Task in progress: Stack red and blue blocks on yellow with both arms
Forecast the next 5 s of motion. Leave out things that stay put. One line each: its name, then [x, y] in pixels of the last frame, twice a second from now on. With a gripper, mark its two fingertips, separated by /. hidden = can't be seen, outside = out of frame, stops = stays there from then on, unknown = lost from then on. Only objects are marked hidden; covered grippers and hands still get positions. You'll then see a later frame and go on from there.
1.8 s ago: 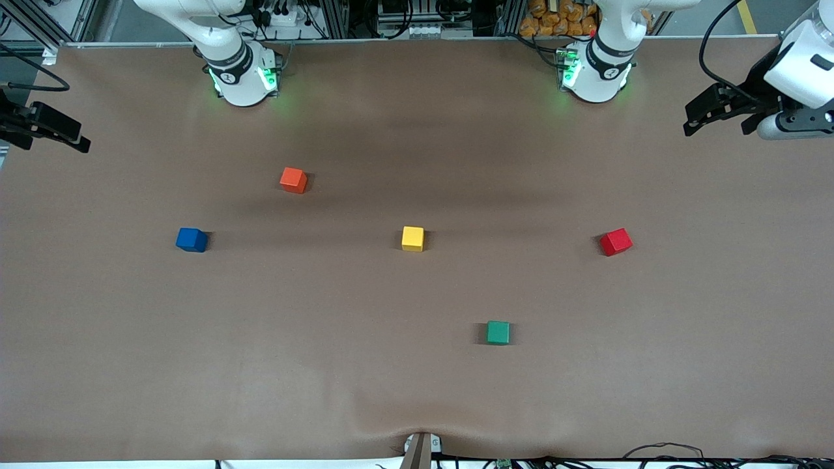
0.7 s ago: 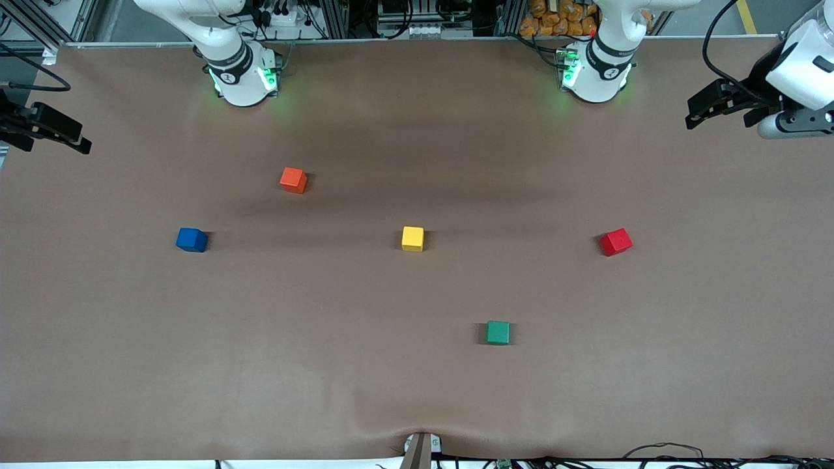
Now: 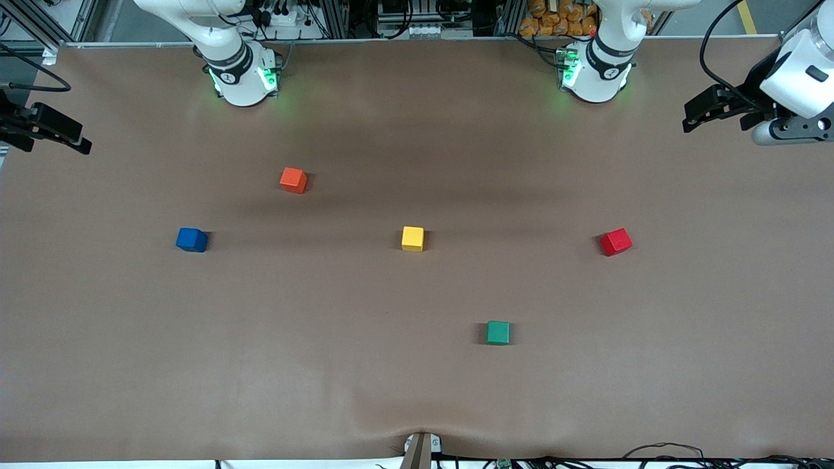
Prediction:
robot's left gripper: [689, 128]/[743, 124] [687, 129]/[742, 124] [686, 130]/[740, 125] [683, 137]/[736, 133] [677, 151]/[728, 147] [670, 160]/[719, 156] [666, 166]/[715, 161] [668, 174]/[715, 169] [667, 180]/[714, 175] [663, 184]/[709, 178] [663, 186]/[708, 180]

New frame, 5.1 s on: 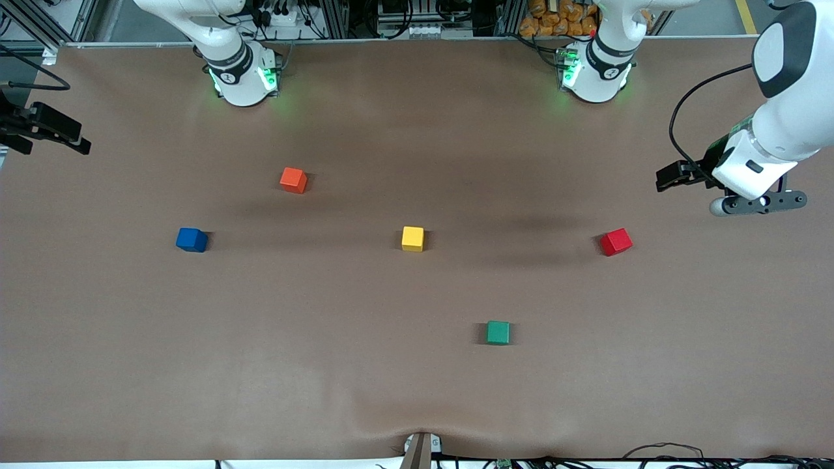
red block: [615, 242] [615, 242] [615, 242] [615, 242] [615, 242] [615, 242] [615, 242] [615, 242] [615, 242] [606, 244] [595, 245]
robot's left gripper: [662, 186]/[708, 181] [655, 196]/[700, 191] [639, 207]/[682, 203] [612, 223]/[651, 215] [601, 239]/[635, 224] [598, 239]/[630, 226] [609, 236]/[641, 223] [609, 235]/[641, 222] [608, 238]/[635, 226] [612, 238]/[629, 230] [586, 240]/[605, 233]

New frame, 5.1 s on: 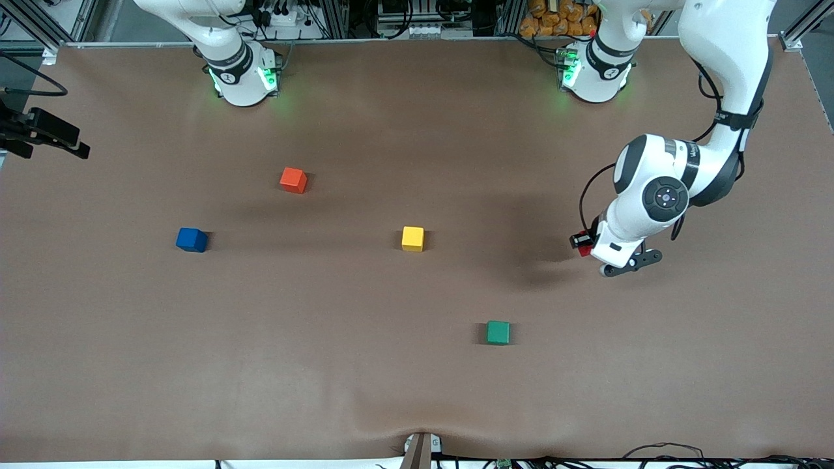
red block: [589, 244] hidden hidden hidden hidden [417, 233] stops
robot's left gripper: [581, 238]/[600, 232] [533, 228]/[555, 222] [475, 225]/[497, 221] [443, 233]/[465, 231] [424, 239]/[445, 238] [408, 227]/[429, 228] [405, 222]/[425, 223] [405, 223]/[425, 224] [402, 225]/[427, 225] [391, 224]/[426, 222] [411, 213]/[453, 206]
robot's right gripper: [33, 153]/[86, 153] [33, 153]/[85, 154] [33, 156]/[85, 157] [33, 156]/[84, 157] [38, 162]/[89, 163] [46, 181]/[93, 183] [50, 192]/[97, 195] [67, 205]/[111, 207] [93, 219]/[134, 222] [125, 227]/[161, 231] [156, 234]/[190, 236]

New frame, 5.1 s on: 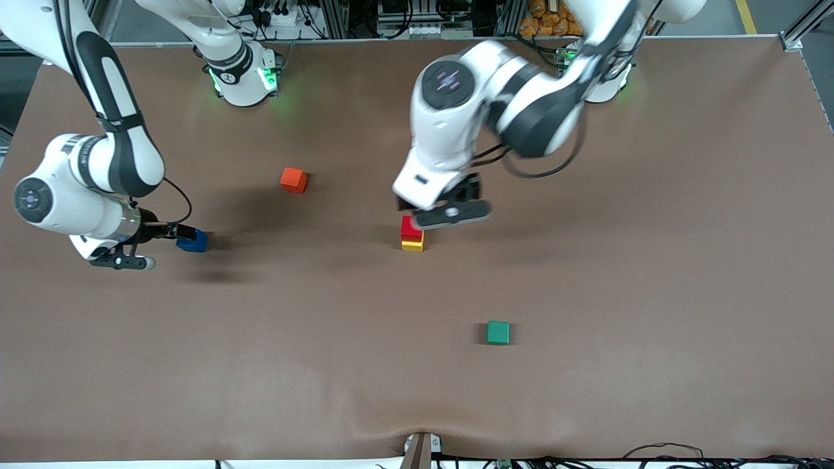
blue block: [192, 240] [192, 240] [192, 240] [191, 240] [194, 237] [200, 232] [226, 230] [288, 223] [368, 210] [409, 222] [412, 223]
robot's left gripper: [418, 212]/[461, 204] [529, 223]/[579, 210] [599, 214]/[654, 204] [654, 190]/[713, 185] [688, 176]/[749, 175] [686, 160]/[746, 160] [694, 157]/[754, 156] [696, 158]/[757, 157] [701, 158]/[759, 157] [712, 151]/[770, 149] [712, 153]/[770, 151]
robot's right gripper: [158, 234]/[192, 236] [165, 233]/[198, 234] [163, 233]/[194, 233] [174, 233]/[195, 233] [177, 233]/[195, 234] [184, 227]/[203, 227] [204, 224]/[223, 224] [280, 211]/[303, 211] [357, 199]/[381, 200] [396, 213]/[419, 213] [400, 211]/[423, 212]

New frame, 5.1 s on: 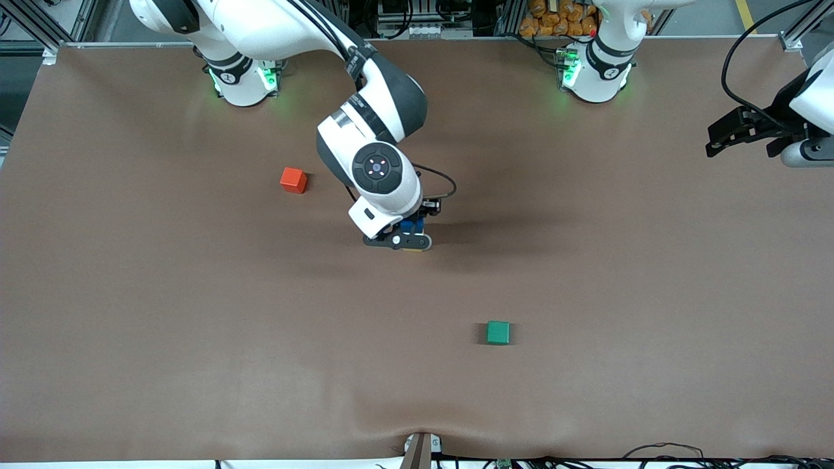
robot's left gripper: [712, 153]/[770, 151] [710, 154]/[767, 152] [711, 157]/[769, 155] [711, 155]/[770, 154] [715, 154]/[774, 152] [720, 151]/[780, 149] [718, 149]/[778, 148] [699, 159]/[756, 159] stops
robot's right gripper: [400, 211]/[423, 212] [399, 218]/[421, 219] [402, 219]/[424, 221] [399, 217]/[421, 220] [400, 216]/[421, 219] [391, 215]/[426, 221] [373, 218]/[411, 226] [315, 209]/[356, 223] [216, 209]/[256, 228] [118, 219]/[162, 232] [64, 225]/[109, 232]

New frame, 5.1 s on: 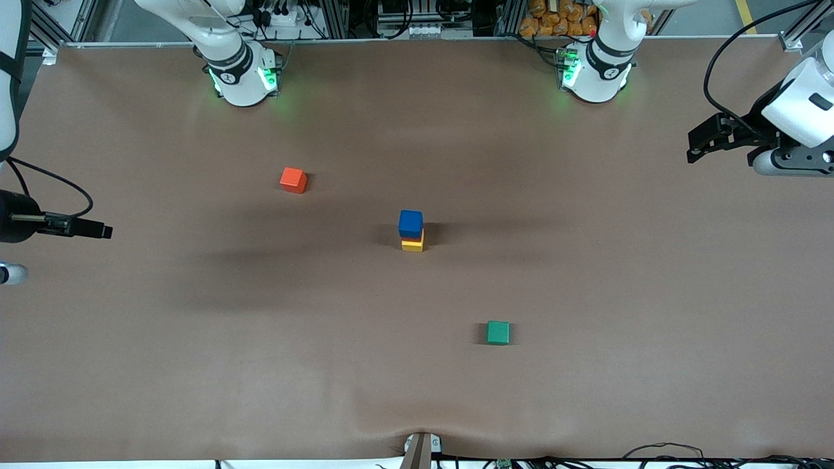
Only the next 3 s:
robot's right gripper: [64, 226]/[108, 232] [75, 184]/[120, 187] [72, 149]/[122, 150] [32, 158]/[83, 155] [51, 156]/[105, 150] stops

